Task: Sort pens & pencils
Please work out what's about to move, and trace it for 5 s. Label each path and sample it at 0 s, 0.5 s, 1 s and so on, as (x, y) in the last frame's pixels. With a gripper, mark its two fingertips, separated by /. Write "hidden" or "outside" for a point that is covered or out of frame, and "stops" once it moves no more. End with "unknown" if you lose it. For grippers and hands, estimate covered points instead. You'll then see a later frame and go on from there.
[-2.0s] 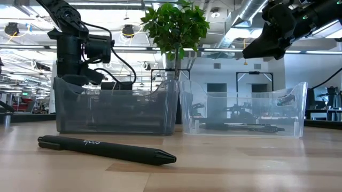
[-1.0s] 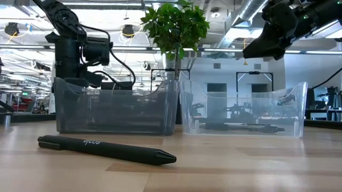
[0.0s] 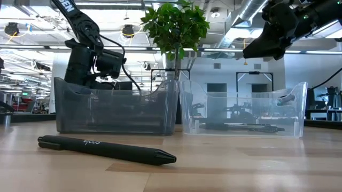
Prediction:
red pencil: hidden hidden hidden hidden hidden hidden hidden hidden (110, 67) (133, 25) (146, 15)
robot's left gripper: (65, 124)/(65, 125) (62, 124)/(62, 125) (58, 124)/(59, 124) (57, 123)/(57, 124) (62, 124)/(62, 125) (63, 125)/(63, 125) (63, 124)/(63, 124) (73, 108)/(73, 108) (87, 76)/(87, 76) (118, 38)/(118, 38) (131, 35)/(131, 35)
robot's right gripper: (242, 52)/(243, 57) (243, 52)/(243, 57) (243, 52)/(243, 57) (243, 52)/(243, 57) (242, 52)/(243, 57) (243, 52)/(243, 57) (243, 52)/(243, 57) (243, 52)/(243, 57) (236, 37)/(237, 44) (227, 20)/(228, 30) outside/(205, 11)

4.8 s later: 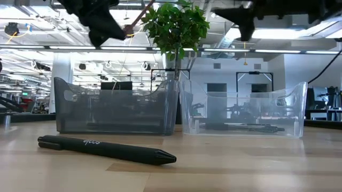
red pencil: (141, 16) (153, 13) (153, 12) (152, 10) (153, 6) (153, 4) (153, 4) (152, 4) (151, 6) (150, 9) (160, 25)
robot's left gripper: (124, 36)/(124, 36) (140, 35)/(139, 35) (143, 31)/(143, 31) (143, 30)/(143, 29) (144, 24)/(144, 23) (144, 24)/(144, 23) (143, 24)/(143, 24) (143, 25)/(143, 24) (141, 26)/(141, 26) (132, 38)/(131, 36) (116, 57)/(114, 54)
robot's right gripper: outside/(215, 13) outside/(183, 7) outside/(158, 3) outside/(157, 6) outside/(157, 7) outside/(157, 2) outside outside outside outside (159, 19)/(159, 21)

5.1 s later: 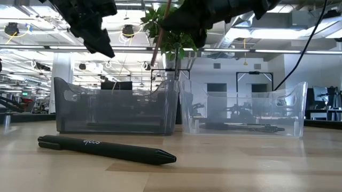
red pencil: (162, 29) (161, 30) (149, 53) (144, 76) hidden hidden hidden hidden hidden hidden hidden
gray plastic bin: (116, 109) (116, 109) (117, 109) (129, 110) (133, 110) stops
clear plastic bin: (243, 111) (243, 111) (244, 111) (257, 112) (260, 112) stops
robot's left gripper: (114, 55)/(113, 52) (104, 44)/(103, 41) (97, 47)/(97, 45) (96, 49)/(95, 47) (94, 50)/(93, 48) (93, 50)/(92, 48) (92, 50)/(91, 47) (92, 50)/(91, 47) (93, 50)/(92, 47) (93, 52)/(92, 46) (105, 17)/(97, 3)
robot's right gripper: (160, 25)/(161, 27) (159, 25)/(160, 27) (147, 51)/(148, 53) (149, 83)/(149, 85) (144, 84)/(146, 86) (150, 20)/(152, 25) outside outside (273, 21)/(275, 24) (268, 25)/(270, 27) (267, 25)/(269, 28)

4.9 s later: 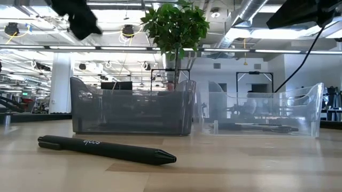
robot's left gripper: (102, 33)/(98, 22) (105, 20)/(91, 12) (103, 38)/(87, 34) (92, 56)/(66, 51) (74, 105)/(43, 104) (82, 114)/(55, 115) (70, 148)/(41, 153) (61, 155)/(53, 156) (60, 149)/(53, 150) (68, 112)/(64, 112) (122, 9)/(120, 9)
robot's right gripper: (267, 25)/(269, 28) (266, 27)/(268, 29) (262, 31)/(265, 33) (265, 35)/(267, 38) (265, 36)/(268, 39) (266, 37)/(268, 40) (267, 37)/(269, 40) (267, 38)/(269, 40) (267, 37)/(269, 40) (265, 35)/(267, 38) (251, 24)/(254, 28)

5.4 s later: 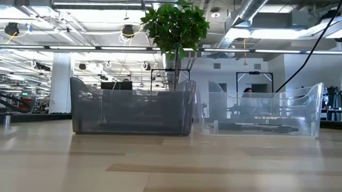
black pen with white logo: hidden hidden hidden hidden hidden hidden hidden (212, 25) (235, 48) (259, 81) (263, 109)
robot's left gripper: outside outside outside outside outside outside outside outside (115, 7)/(113, 4) (111, 18)/(109, 16) (112, 18)/(109, 16)
robot's right gripper: outside outside outside outside outside outside outside outside (226, 49)/(226, 52) (250, 71)/(250, 74) (255, 116)/(254, 117)

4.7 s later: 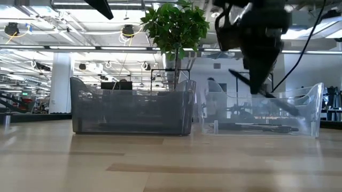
black pen with white logo: (265, 93) (262, 120) (262, 126) stops
robot's left gripper: (111, 18)/(109, 16) (112, 18)/(109, 16) (108, 18)/(104, 16) (93, 25)/(90, 21) (27, 20)/(25, 11) outside outside stops
robot's right gripper: (253, 91)/(253, 93) (254, 121)/(253, 121) (218, 62)/(219, 66) (226, 3)/(225, 9) (233, 24)/(233, 27) (232, 28)/(232, 30) (238, 33)/(238, 36) (236, 34)/(235, 37) stops

